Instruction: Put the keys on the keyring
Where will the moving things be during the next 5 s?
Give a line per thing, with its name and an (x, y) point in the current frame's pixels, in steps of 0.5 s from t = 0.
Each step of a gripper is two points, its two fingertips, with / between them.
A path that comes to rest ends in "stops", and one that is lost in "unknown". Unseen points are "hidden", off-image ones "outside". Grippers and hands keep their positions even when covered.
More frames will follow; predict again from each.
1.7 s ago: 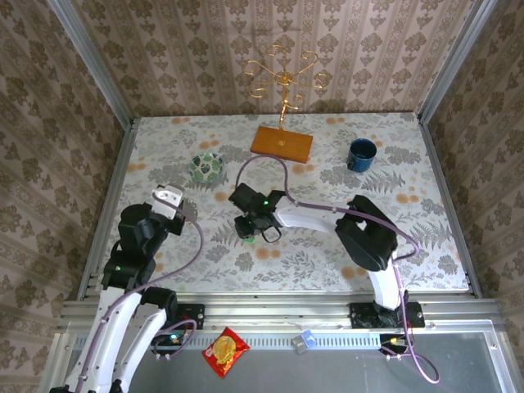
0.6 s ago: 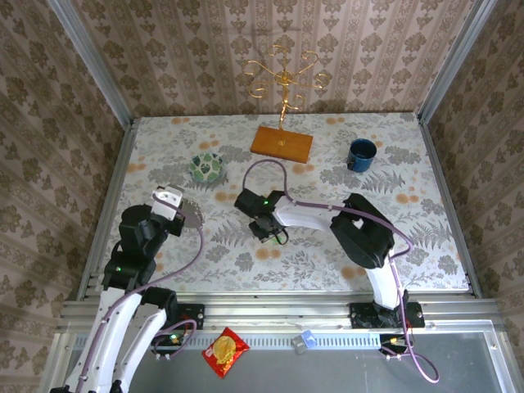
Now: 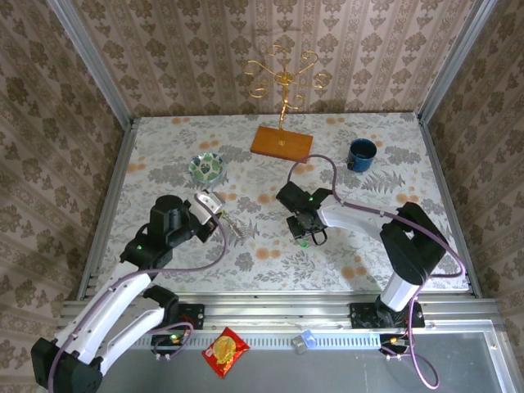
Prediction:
metal keyring with yellow tag: (232, 225) (238, 229) (241, 231) (240, 231) (241, 231) (241, 231) (238, 231) stops
robot's left gripper: (220, 207)/(220, 207) (230, 211)/(230, 211) (234, 213)/(234, 213) (235, 213)/(235, 213) (235, 213)/(236, 213) (235, 213)/(235, 213) (231, 212)/(231, 212) stops
robot's right gripper: (299, 231)/(308, 227) (292, 232)/(301, 227) (293, 234)/(300, 229) (296, 231)/(297, 231) (293, 235)/(299, 231) (291, 237)/(298, 231) (287, 234)/(297, 230) (286, 240)/(295, 238) (290, 240)/(295, 239) stops

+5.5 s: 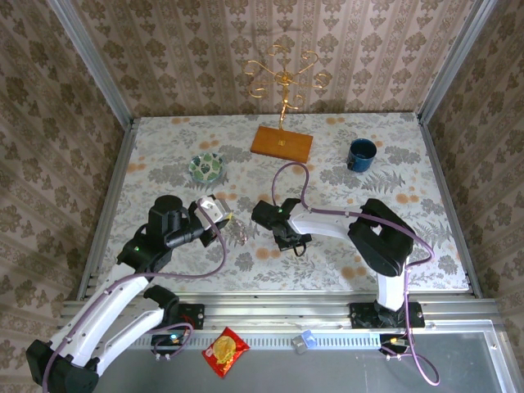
metal keyring with yellow tag: (237, 230) (236, 231) (239, 232) (248, 239) (255, 244) (261, 249) (263, 249) (256, 242) (249, 234) (255, 240) (250, 236)
key with green tag: hidden hidden hidden (287, 220) hidden hidden hidden hidden (284, 246) hidden hidden
robot's left gripper: (230, 212)/(230, 212) (230, 212)/(230, 212) (230, 214)/(230, 214) (243, 224)/(243, 224) (260, 236)/(260, 236) (264, 237)/(264, 237) (265, 237)/(265, 237) (263, 236)/(263, 237) (248, 218)/(248, 218) stops
robot's right gripper: (295, 240)/(298, 240) (296, 240)/(296, 240) (294, 225)/(295, 225) (288, 220)/(289, 220) (281, 237)/(282, 237) (275, 242)/(275, 242) (269, 233)/(269, 232) (275, 232)/(275, 231) (284, 235)/(285, 235) (289, 237)/(289, 237) (287, 237)/(289, 237)

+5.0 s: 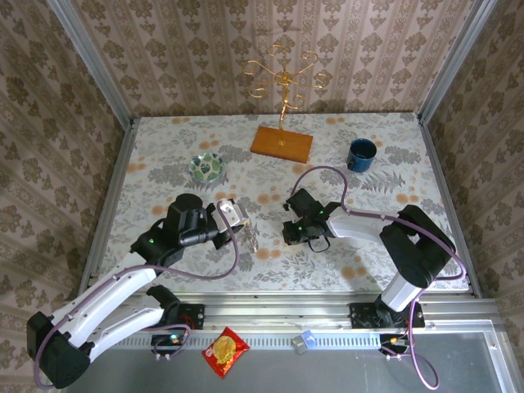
metal keyring with yellow tag: (250, 236) (248, 234) (251, 236) (253, 240) (261, 244) (263, 242) stops
key with green tag: hidden hidden hidden (287, 223) (278, 232) (273, 233) hidden hidden hidden hidden hidden
robot's left gripper: (245, 218)/(245, 218) (245, 218)/(245, 218) (245, 218)/(245, 218) (250, 223)/(250, 223) (261, 227)/(261, 228) stops
robot's right gripper: (287, 237)/(289, 237) (288, 239)/(290, 238) (289, 237)/(290, 237) (286, 218)/(286, 218) (277, 231)/(277, 231) (273, 228)/(273, 228) stops

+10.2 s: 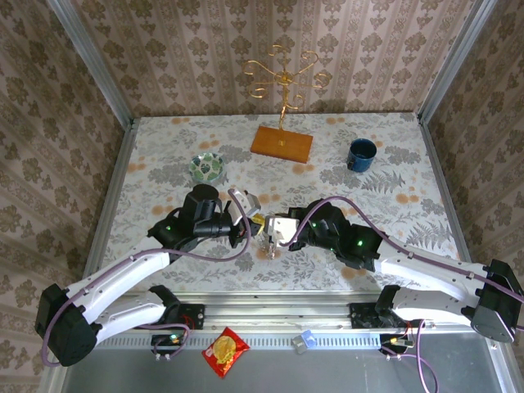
robot's right gripper: (271, 221)/(271, 221) (271, 221)/(271, 221) (269, 221)/(269, 221) (271, 223)/(271, 223) (271, 221)/(271, 220) (271, 220)/(271, 219) (270, 221)/(270, 220) (269, 223)/(269, 223) (269, 226)/(269, 226) (280, 235)/(282, 225) (279, 230)/(281, 221)

